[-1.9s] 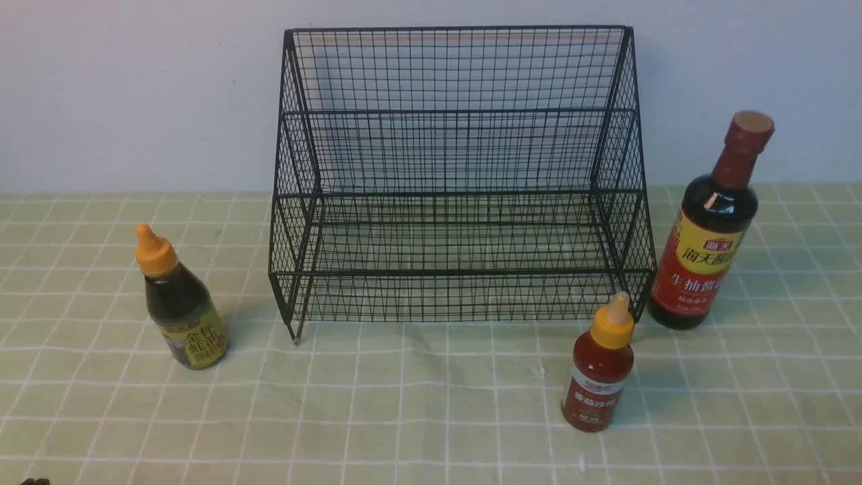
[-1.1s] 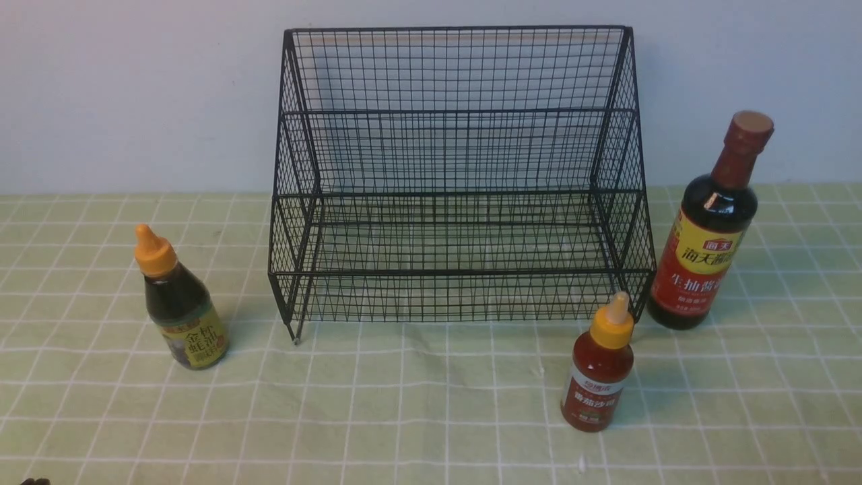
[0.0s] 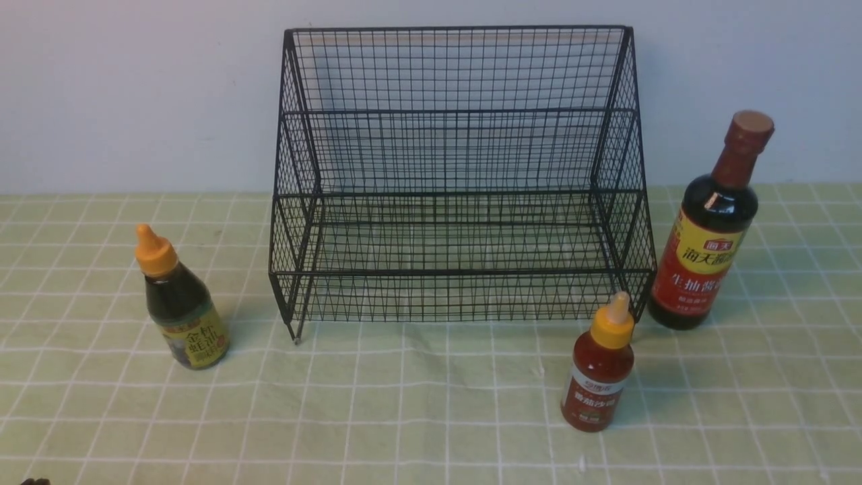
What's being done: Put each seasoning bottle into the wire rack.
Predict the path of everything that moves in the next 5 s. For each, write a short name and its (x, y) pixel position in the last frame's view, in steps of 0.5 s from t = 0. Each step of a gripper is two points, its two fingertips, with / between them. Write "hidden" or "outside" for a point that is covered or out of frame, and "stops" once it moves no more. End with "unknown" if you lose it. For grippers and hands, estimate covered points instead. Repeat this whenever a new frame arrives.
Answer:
red ketchup bottle with yellow cap: (601, 370) (601, 370) (601, 370) (601, 370) (597, 273) (583, 180) (566, 198) (558, 229) (552, 249) stops
robot's right gripper: outside outside (661, 295)/(675, 289) (583, 331)/(637, 309) (598, 318)/(630, 303) (581, 72)/(617, 56) (539, 159)/(569, 143) (533, 220)/(562, 207) (558, 140)/(617, 118) (750, 62)/(826, 52) (706, 148)/(767, 144)

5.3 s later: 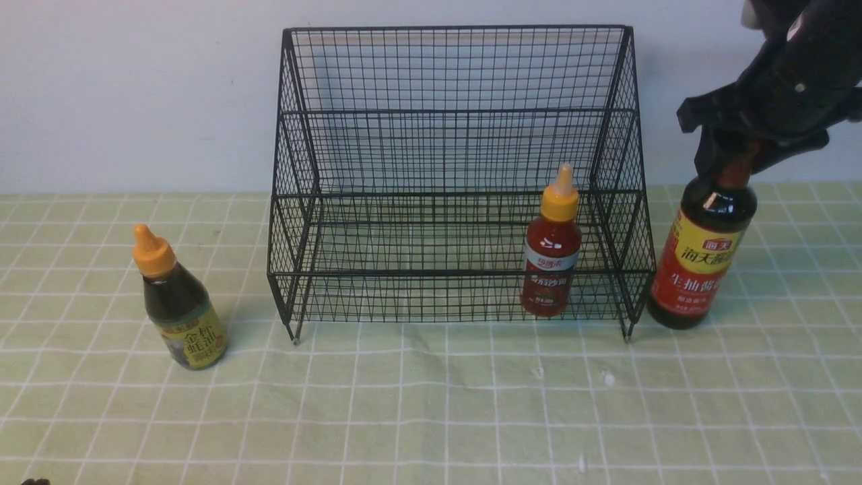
tall soy sauce bottle: (708, 232) (740, 202) (773, 124) (715, 68) (642, 68) (604, 141) (591, 158) (586, 158) stops
robot's right gripper: (706, 172)/(748, 170) (731, 154)/(766, 150) (842, 25)/outside outside outside (600, 49)/(628, 42) (579, 89)/(608, 80) (604, 31)/(661, 11) outside outside outside

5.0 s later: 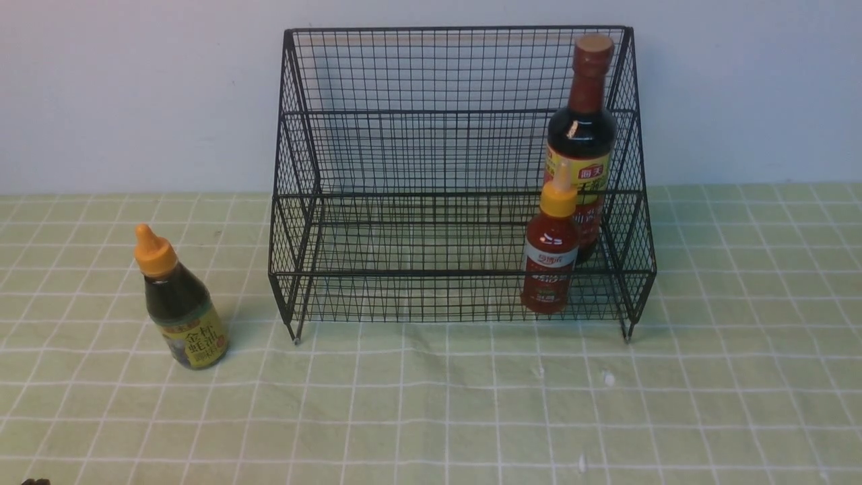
robot's left gripper: outside outside outside outside outside (7, 462)/(7, 462) outside (38, 406)/(38, 406) (99, 234)/(99, 234) (131, 193)/(177, 199) (145, 216)/(207, 225)

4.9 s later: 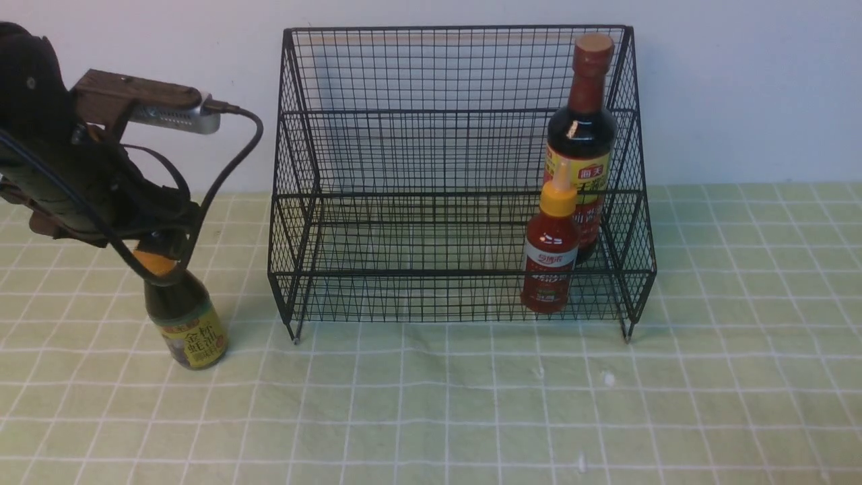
dark oyster sauce bottle with orange cap: (181, 304) (181, 304) (169, 255) (202, 145) (308, 156) (326, 219) (337, 248) stops
robot's left gripper: (137, 209)/(200, 219) (163, 229)/(207, 234) (146, 205)/(181, 209) outside (311, 60)/(346, 69) (334, 128)/(365, 136) (341, 167)/(379, 178) (295, 74)/(312, 79) outside outside outside

